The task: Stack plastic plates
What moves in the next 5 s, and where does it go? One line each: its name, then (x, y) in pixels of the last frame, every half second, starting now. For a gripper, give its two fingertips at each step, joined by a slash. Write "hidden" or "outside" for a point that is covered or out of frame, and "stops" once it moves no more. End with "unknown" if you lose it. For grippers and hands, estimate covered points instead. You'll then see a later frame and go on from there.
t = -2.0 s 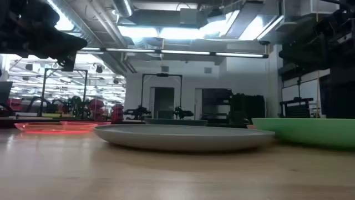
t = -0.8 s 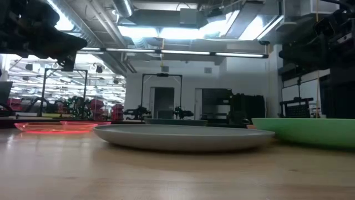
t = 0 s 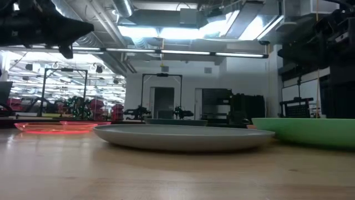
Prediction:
gray plate: (184, 138) (184, 138) (184, 138) (184, 138) (184, 138) (184, 138) (171, 137) (160, 137) (162, 137) (166, 137) (169, 137)
large green plate: (325, 133) (325, 133) (325, 133) (325, 133) (325, 133) (325, 133) (321, 133) (312, 127) (282, 120) (240, 116) (198, 112)
robot's left gripper: (93, 25)/(93, 25) (100, 9)/(100, 9) (109, 15)/(109, 15) (110, 16)/(110, 16) (110, 17)/(110, 17) (110, 17)/(110, 17) (110, 17)/(110, 17) (110, 17)/(110, 17) (110, 16)/(110, 16) (110, 15)/(110, 15) (108, 10)/(108, 10)
robot's right gripper: (281, 50)/(281, 50) (266, 49)/(266, 49) (263, 73)/(262, 75) (278, 92)/(274, 91) (287, 115)/(281, 115) (284, 117)/(278, 118) (285, 127)/(284, 127) (286, 114)/(286, 114) (255, 82)/(255, 82) (217, 67)/(217, 67) (197, 100)/(197, 100)

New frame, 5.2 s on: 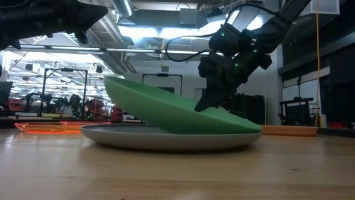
gray plate: (171, 137) (174, 137) (178, 138) stops
large green plate: (181, 110) (182, 110) (183, 115) (179, 122) stops
robot's right gripper: (196, 105)/(196, 105) (196, 106)/(196, 106) (195, 110)/(195, 111) (195, 85)/(195, 93) (247, 68)/(245, 73) (278, 67)/(273, 72) (227, 87)/(225, 86) (201, 110)/(199, 105) (194, 120)/(191, 115) (193, 123)/(192, 121) (192, 114)/(192, 114)

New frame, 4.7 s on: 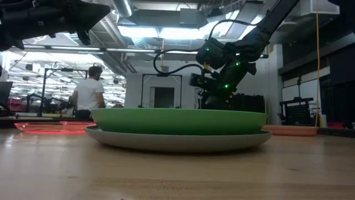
dark teal plate: hidden (184, 106) (180, 84) (176, 67) (174, 84) (172, 101) hidden hidden hidden hidden hidden
robot's right gripper: (193, 122)/(192, 121) (193, 98)/(193, 98) (194, 72)/(194, 72) (207, 50)/(207, 50) (203, 81)/(203, 80) (206, 90)/(205, 90) (219, 42)/(205, 46) (255, 35)/(245, 39) (261, 94)/(258, 93) (263, 115)/(265, 114) (262, 127)/(264, 126)

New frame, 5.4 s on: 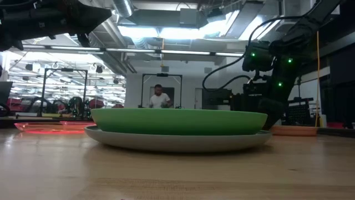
opaque orange plate: (283, 131) (256, 120) (230, 107) (207, 91) (189, 80) (188, 94) hidden hidden hidden hidden hidden
robot's left gripper: (111, 13)/(111, 13) (111, 13)/(111, 13) (111, 13)/(111, 13) (111, 13)/(111, 13) (111, 12)/(111, 12) (109, 9)/(109, 9) (109, 9)/(109, 9) (124, 13)/(124, 13) (136, 25)/(136, 25) stops
robot's right gripper: (262, 131)/(263, 130) (259, 126)/(259, 126) (235, 102)/(235, 102) (216, 59)/(216, 59) (222, 68)/(222, 68) (211, 87)/(211, 87) (212, 87)/(204, 88) (262, 41)/(244, 51) outside outside outside

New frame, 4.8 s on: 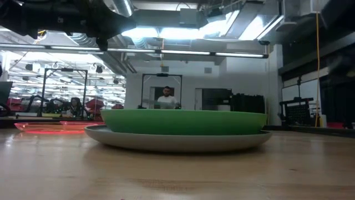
robot's right gripper: outside outside outside outside outside outside (245, 67)/(245, 67) (220, 63)/(220, 63) (214, 85)/(214, 85) (207, 96)/(207, 97) (215, 71)/(214, 78)

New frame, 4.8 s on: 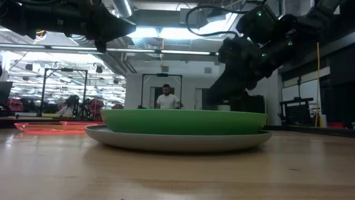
translucent orange plate: (56, 128) (56, 128) (56, 128) (56, 128) (56, 128) (56, 128) (56, 128) (64, 126) (71, 121) (102, 112) (138, 102)
robot's left gripper: (136, 29)/(136, 29) (141, 19)/(141, 19) (127, 46)/(127, 46) (91, 79)/(90, 76) (66, 108)/(63, 110) (65, 118)/(61, 122) (67, 127)/(63, 133) (64, 132)/(64, 133) (66, 126)/(65, 126) (101, 90)/(101, 90) (138, 68)/(138, 68)
robot's right gripper: (207, 90)/(208, 95) (238, 56)/(232, 61) (286, 20)/(269, 27) (310, 5)/(288, 14) (298, 14)/(280, 21) (298, 16)/(280, 23) (298, 17)/(281, 24) (296, 17)/(279, 24) stops

